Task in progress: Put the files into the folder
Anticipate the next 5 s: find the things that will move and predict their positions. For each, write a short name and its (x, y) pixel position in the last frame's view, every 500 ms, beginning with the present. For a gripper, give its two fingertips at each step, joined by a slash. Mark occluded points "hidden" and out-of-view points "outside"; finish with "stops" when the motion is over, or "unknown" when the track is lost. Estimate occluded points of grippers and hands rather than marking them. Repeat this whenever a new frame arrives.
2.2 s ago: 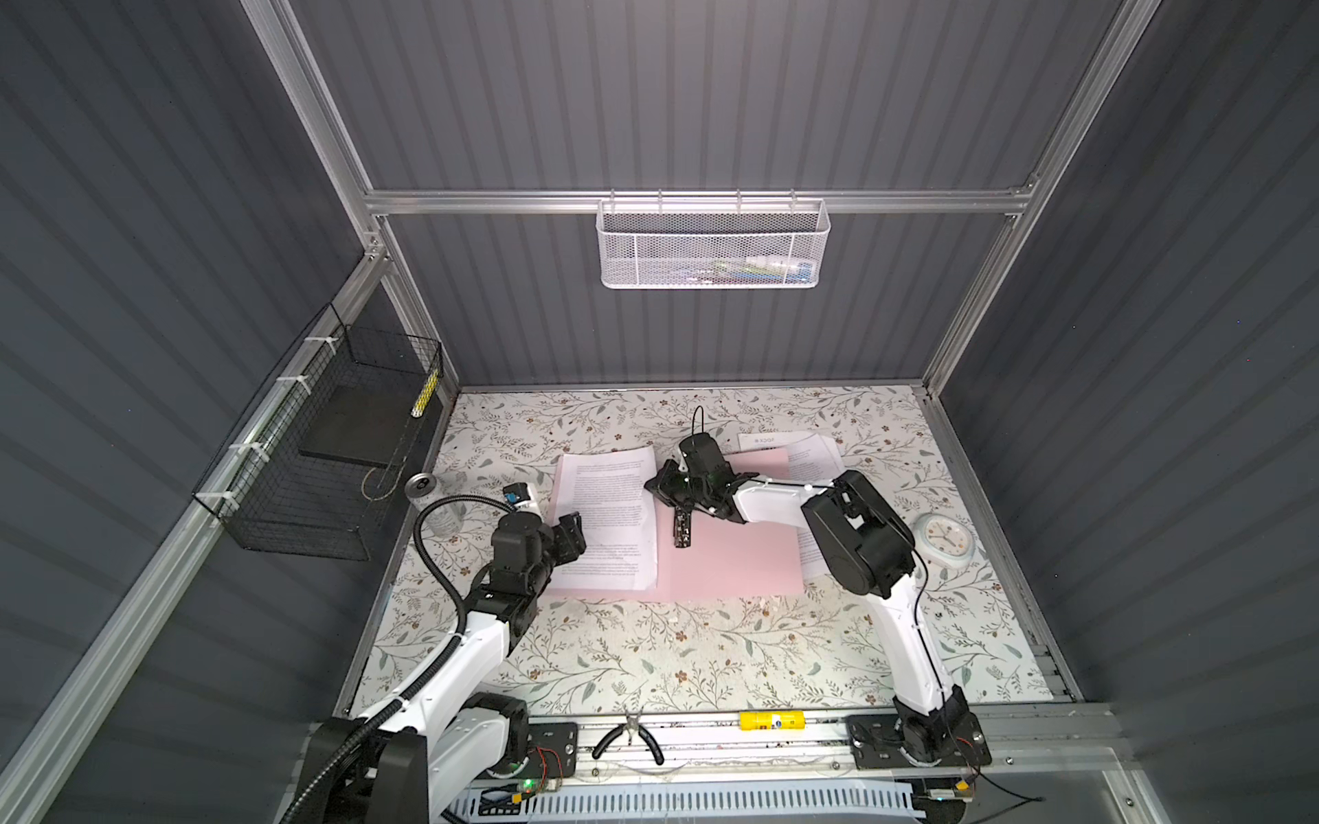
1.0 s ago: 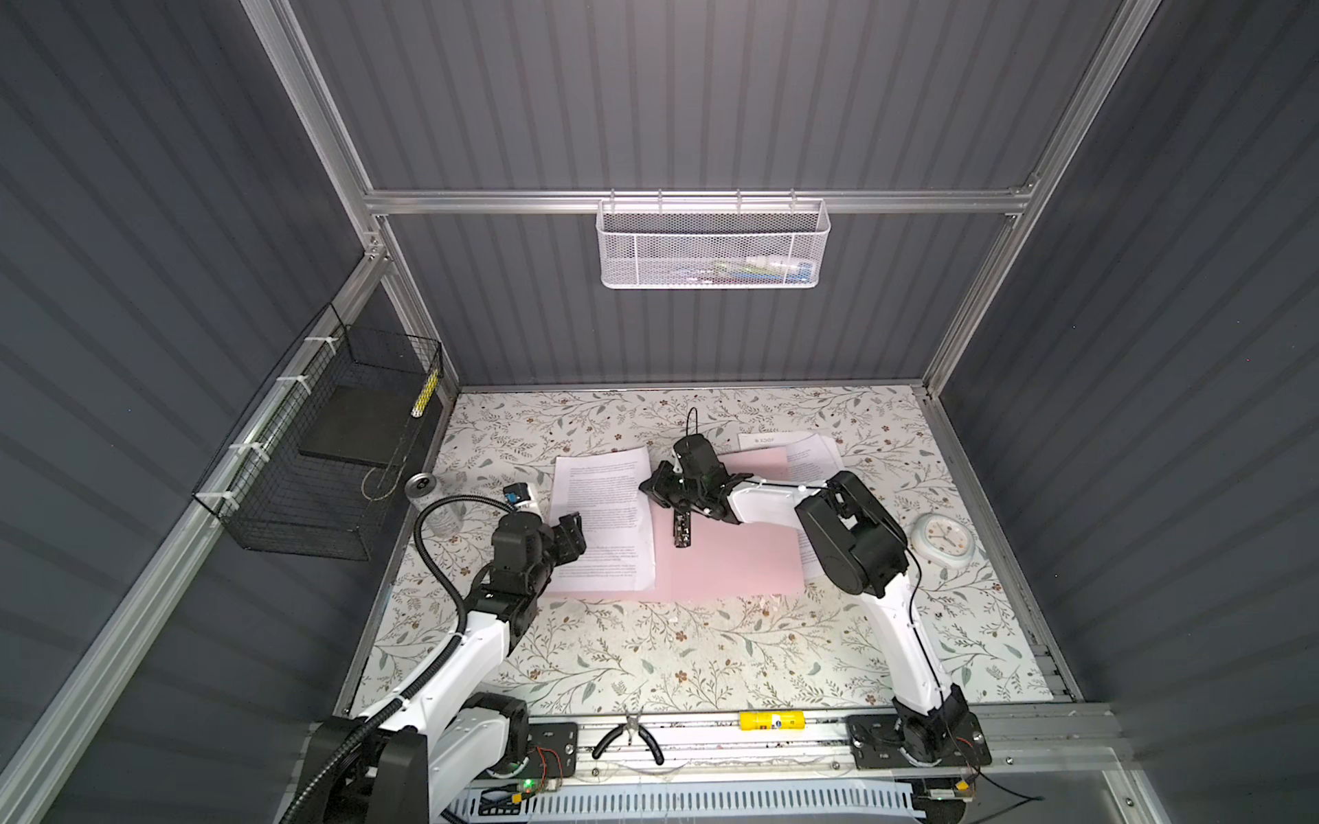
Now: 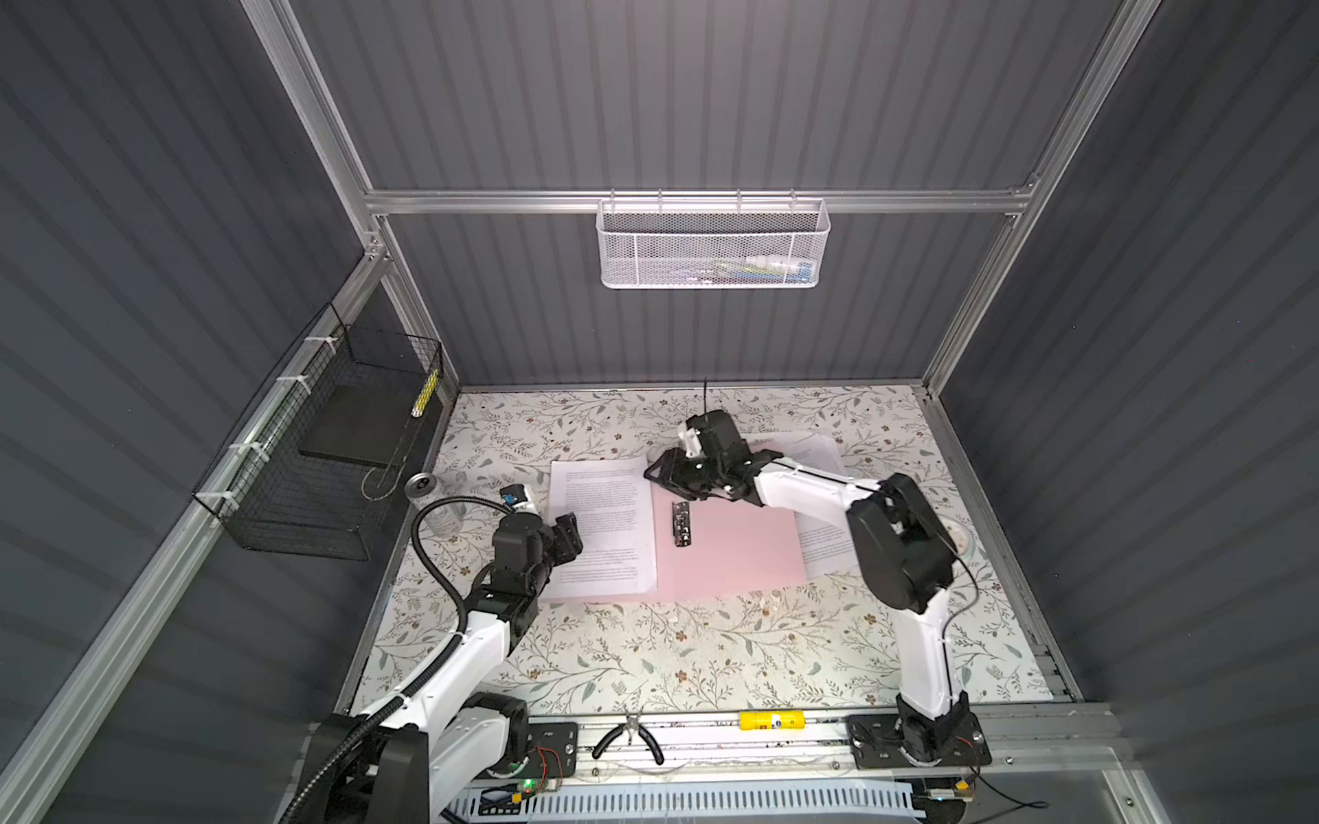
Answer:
robot's right gripper: (645, 474)/(660, 482) (785, 493)/(800, 502) (781, 525)/(788, 531) (798, 513)/(800, 515) (814, 442)/(823, 449) (670, 420)/(679, 426) (656, 466)/(670, 470) (658, 479)/(667, 482) stops

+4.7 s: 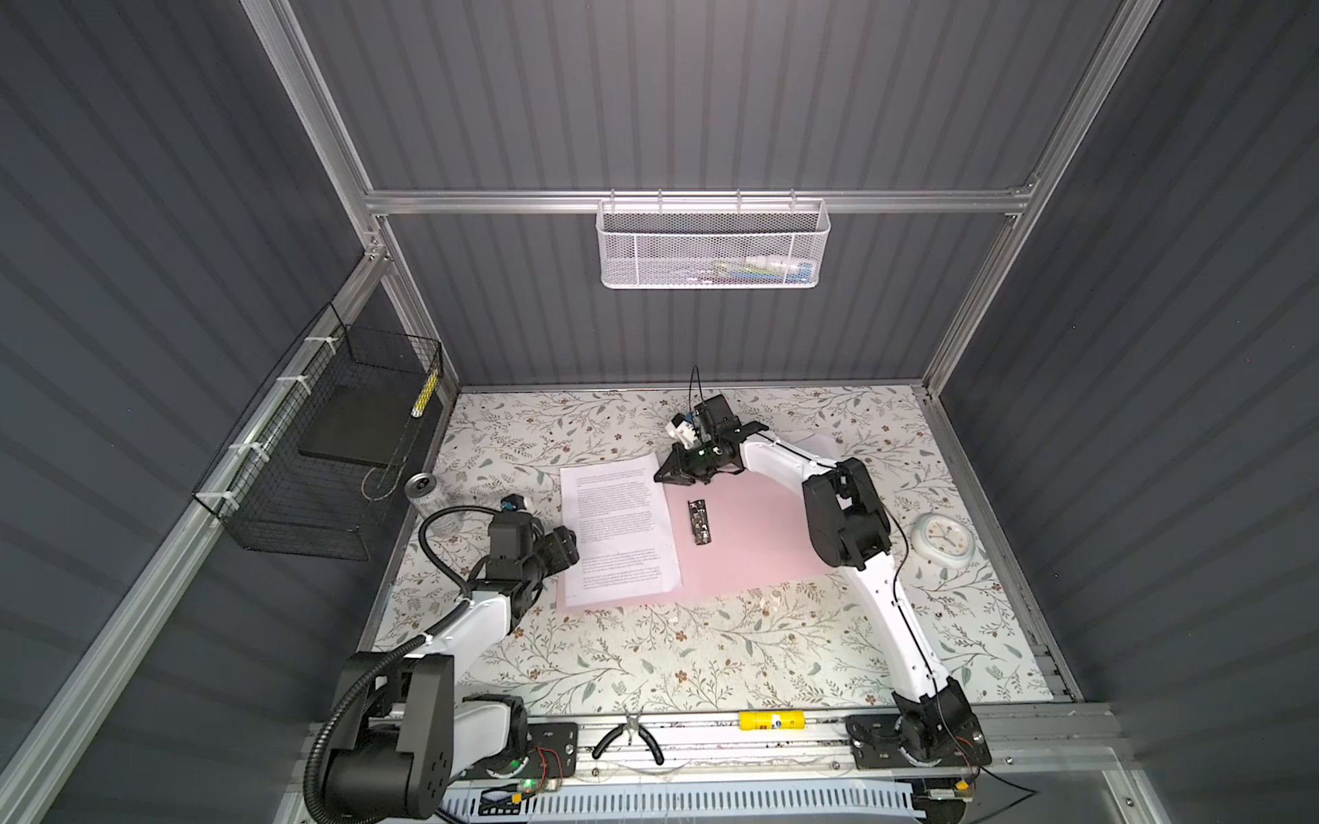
robot's right gripper: (654, 480)/(654, 480) (659, 484)/(660, 485) (661, 484)/(661, 484) (659, 487)/(659, 487) (657, 495)/(658, 495) (651, 488)/(660, 496) (659, 491)/(670, 498) (667, 520)/(677, 526) (659, 527)/(669, 532) (656, 528)/(667, 533) (662, 519)/(674, 524)

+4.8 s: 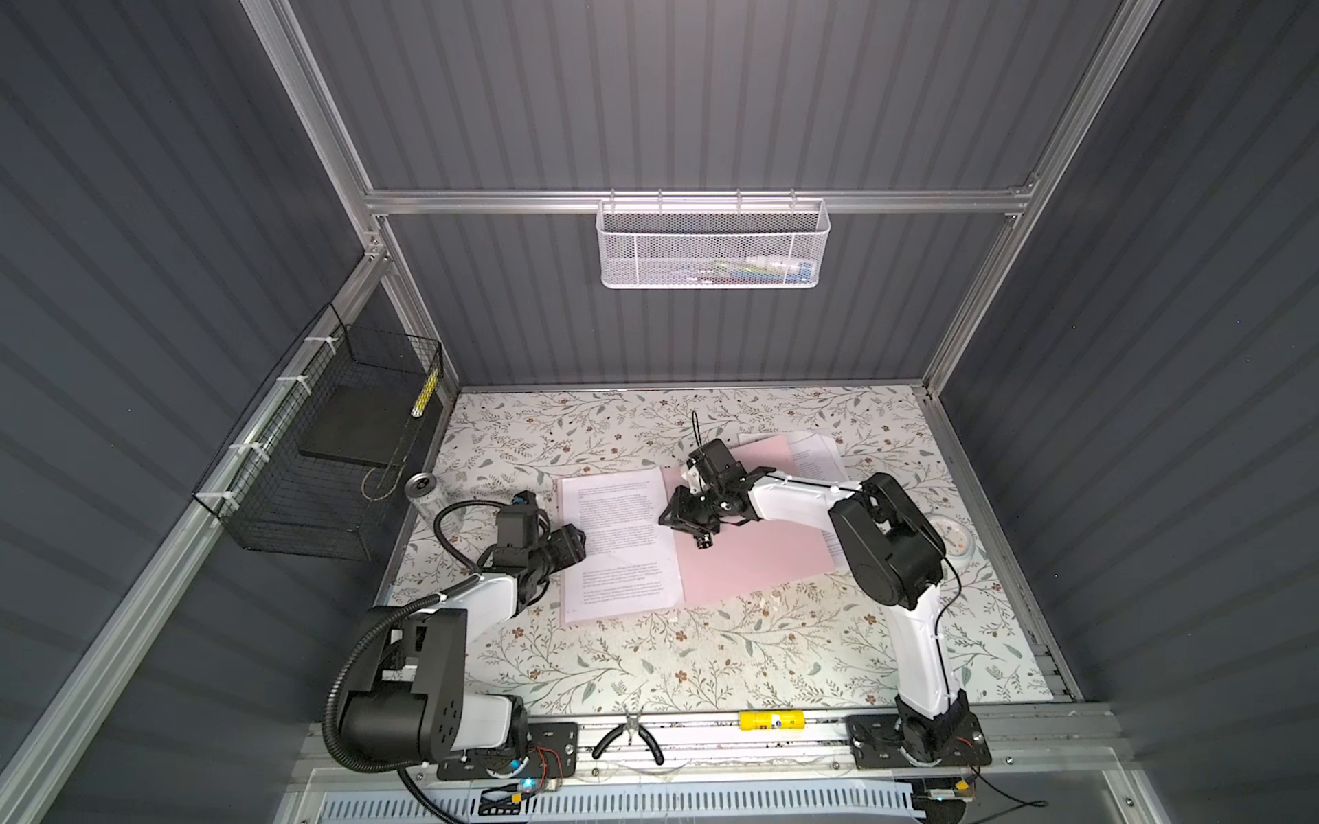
robot's left gripper: (555, 548)/(583, 536) (555, 548)/(583, 536) (554, 548)/(582, 536) (546, 528)/(576, 516) (546, 539)/(576, 526) (548, 542)/(578, 529) (577, 531)/(590, 525) (584, 526)/(585, 525) (581, 504)/(581, 504) stops
robot's right gripper: (659, 521)/(671, 526) (657, 518)/(668, 523) (679, 504)/(692, 509) (797, 447)/(819, 460) (789, 490)/(804, 499) (778, 517)/(789, 526) (774, 516)/(784, 525) (768, 517)/(777, 525) (744, 508)/(755, 515) (702, 517)/(705, 519) (699, 534)/(704, 535)

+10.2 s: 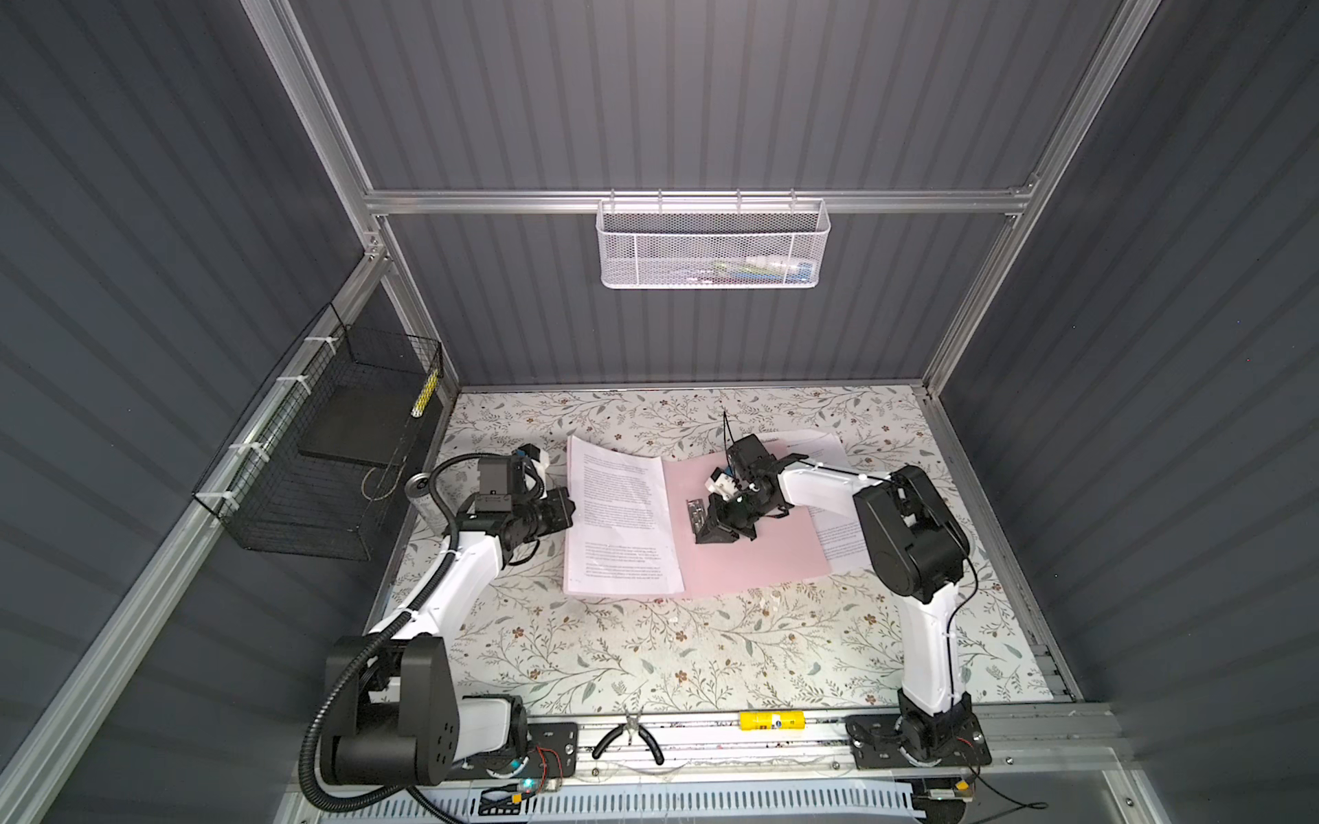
pink folder with metal clip: (690, 521) (690, 521) (692, 519) (690, 520) (688, 521) (684, 519) (671, 509) (659, 499) stops
white printed sheet: (622, 521) (622, 523) (622, 523) (620, 523) (618, 523) (614, 520) (601, 505) (589, 490) (579, 512) stops
robot's left gripper: (574, 507)/(575, 507) (571, 508)/(572, 508) (571, 511)/(572, 511) (567, 510)/(568, 510) (567, 509)/(568, 509) (567, 510)/(568, 509) (563, 489)/(564, 489) (550, 466)/(551, 466) (532, 465)/(534, 465) (510, 451)/(563, 444) (568, 478)/(615, 469)
robot's right gripper: (699, 541)/(699, 541) (701, 543)/(702, 544) (700, 535)/(700, 535) (706, 513)/(709, 516) (694, 529)/(695, 529) (677, 492)/(677, 492) (705, 473)/(706, 475) (729, 476)/(737, 487) (731, 445)/(746, 465) (781, 419)/(798, 442) (866, 442)/(899, 468)

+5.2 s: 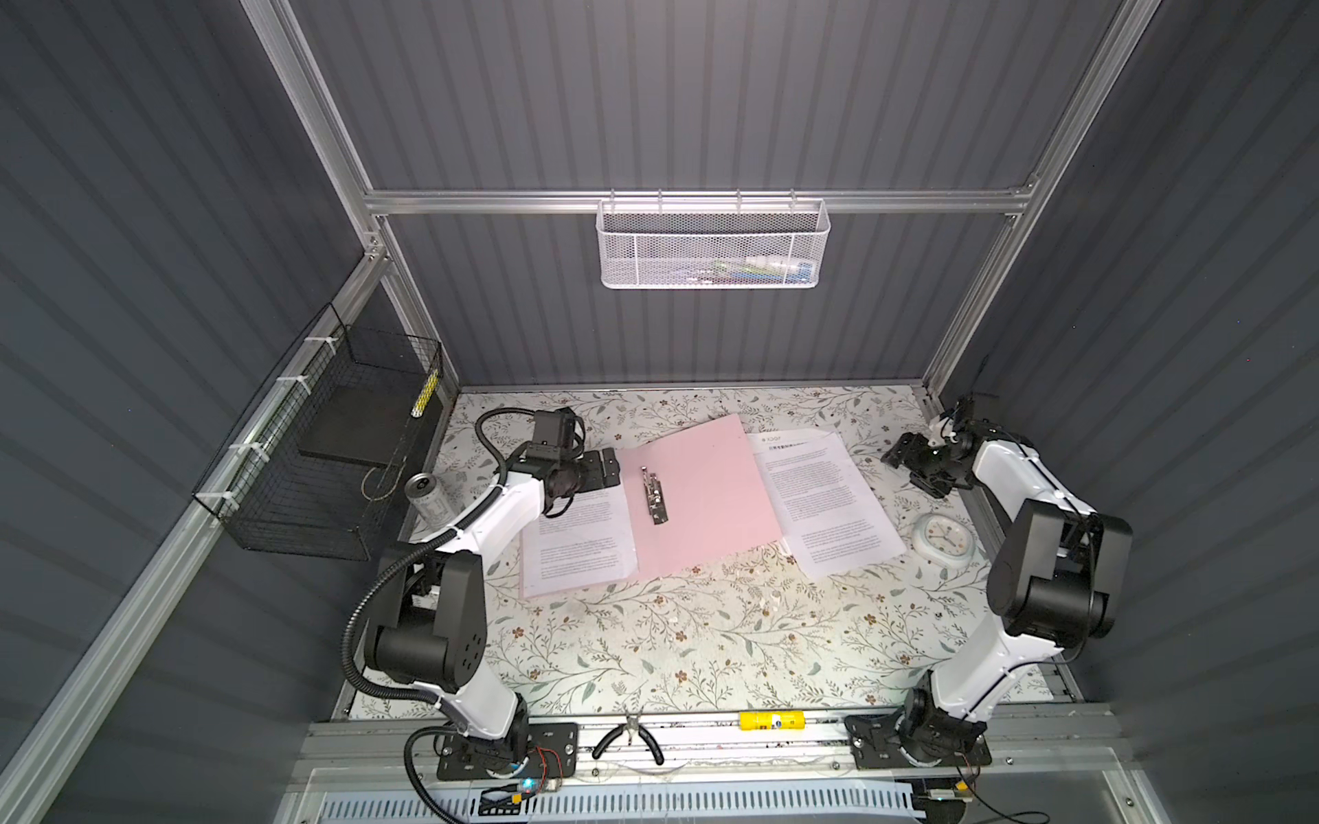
white printed sheet: (828, 503) (827, 503) (823, 502) (814, 499) (808, 486) (789, 398) (739, 437) (697, 473) (711, 484) (705, 485) (701, 486)
robot's left gripper: (574, 477)/(619, 468) (602, 478)/(645, 471) (608, 484)/(651, 477) (609, 485)/(651, 479) (607, 487)/(649, 481) (586, 473)/(633, 469) (575, 471)/(623, 466) stops
robot's right gripper: (882, 459)/(910, 480) (874, 488)/(891, 500) (863, 497)/(876, 507) (856, 504)/(858, 506) (850, 478)/(850, 479) (797, 393)/(798, 393) (731, 381)/(732, 382) (751, 470)/(752, 470) (759, 474)/(760, 474) (754, 474)/(755, 475) (748, 483)/(748, 483)

